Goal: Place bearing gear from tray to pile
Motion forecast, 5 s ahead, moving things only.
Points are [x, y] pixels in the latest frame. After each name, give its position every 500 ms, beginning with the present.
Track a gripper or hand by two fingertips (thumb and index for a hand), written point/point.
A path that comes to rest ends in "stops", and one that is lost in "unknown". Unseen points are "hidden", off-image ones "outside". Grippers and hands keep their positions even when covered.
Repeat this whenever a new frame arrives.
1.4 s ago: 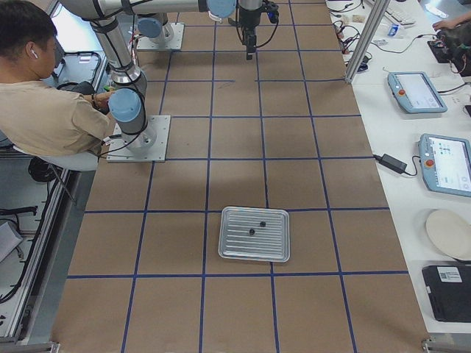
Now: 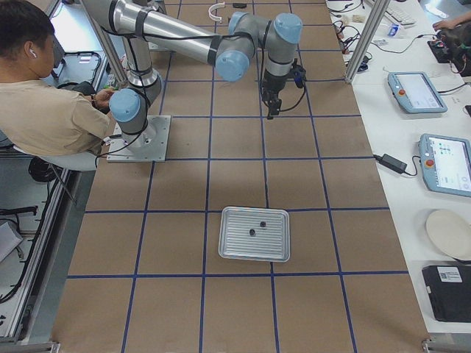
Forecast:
small black bearing gear: [263, 224] [263, 224] [263, 224] [263, 224] [263, 224] [263, 224] [265, 206] [269, 173] [261, 141] [248, 108] [235, 76]
robot's right gripper: [264, 100]/[269, 117] [269, 163]/[277, 182] [262, 201]/[272, 221] [259, 212]/[269, 231] [261, 217]/[268, 231] [262, 220]/[266, 229] [263, 221]/[266, 226] [271, 181]/[273, 185] [263, 119]/[265, 123] [244, 78]/[245, 81] [234, 70]/[234, 72]

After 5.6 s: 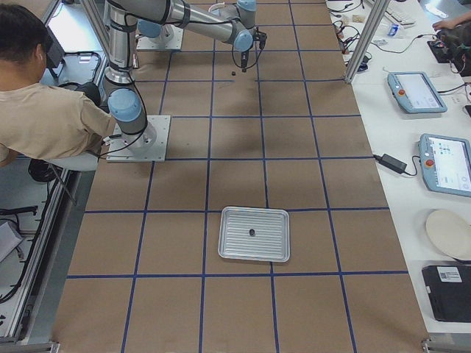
small black bearing gear: [233, 73] [233, 73] [233, 73] [233, 73] [233, 73] [233, 73] [233, 73] [237, 67] [243, 58] [247, 52] hidden
robot's left gripper: outside outside/[254, 2] [242, 32]/[243, 42] [235, 56]/[237, 66] [233, 61]/[233, 72] [232, 63]/[233, 74] [232, 66]/[233, 75] [233, 70]/[234, 74] [240, 65]/[240, 67] [249, 43]/[249, 45] [247, 19]/[247, 21]
robot's right gripper: [245, 64]/[244, 72] [264, 77]/[265, 90] [270, 126]/[276, 143] [257, 185]/[263, 206] [246, 213]/[251, 233] [248, 223]/[253, 240] [248, 225]/[252, 240] [250, 229]/[252, 237] [251, 229]/[253, 235] [254, 226]/[256, 232] [267, 188]/[270, 192]

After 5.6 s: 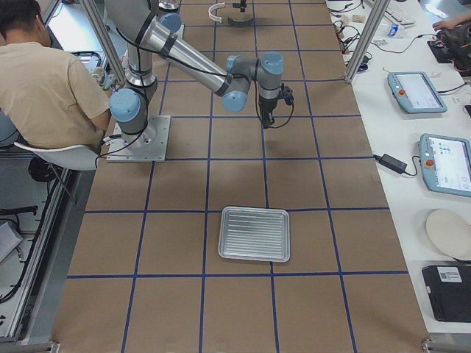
small black bearing gear: [266, 126] [251, 98] [237, 72] [237, 72] [237, 72] [237, 72] [237, 72] [237, 72] [237, 72] hidden hidden
hand on the left: outside outside outside outside [102, 71]/[108, 73] [106, 81]/[111, 83] [109, 92]/[114, 94] [109, 101]/[114, 103] [110, 105]/[114, 107] [110, 100]/[114, 101] [110, 95]/[115, 96]
robot's left gripper: [243, 10]/[242, 12] [242, 9]/[241, 13] [245, 6]/[244, 13] [249, 9]/[248, 17] [248, 27]/[248, 36] [241, 54]/[243, 65] [235, 65]/[236, 76] [236, 68]/[237, 76] [239, 69]/[239, 72] [249, 42]/[249, 44] [248, 7]/[248, 9]
robot's right gripper: [264, 123]/[266, 127] [249, 85]/[249, 88] [237, 71]/[237, 74] [245, 70]/[244, 76] [259, 68]/[260, 81] [258, 52]/[259, 65] [258, 49]/[260, 63] [257, 45]/[257, 59] [258, 46]/[258, 60] [267, 44]/[268, 59] [262, 47]/[263, 62]

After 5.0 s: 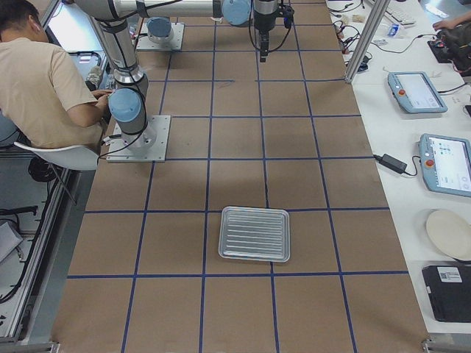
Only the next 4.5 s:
robot's left gripper: [248, 5]/[247, 7] outside [239, 6]/[239, 7] [239, 7]/[238, 9] outside/[243, 3] outside outside outside outside outside

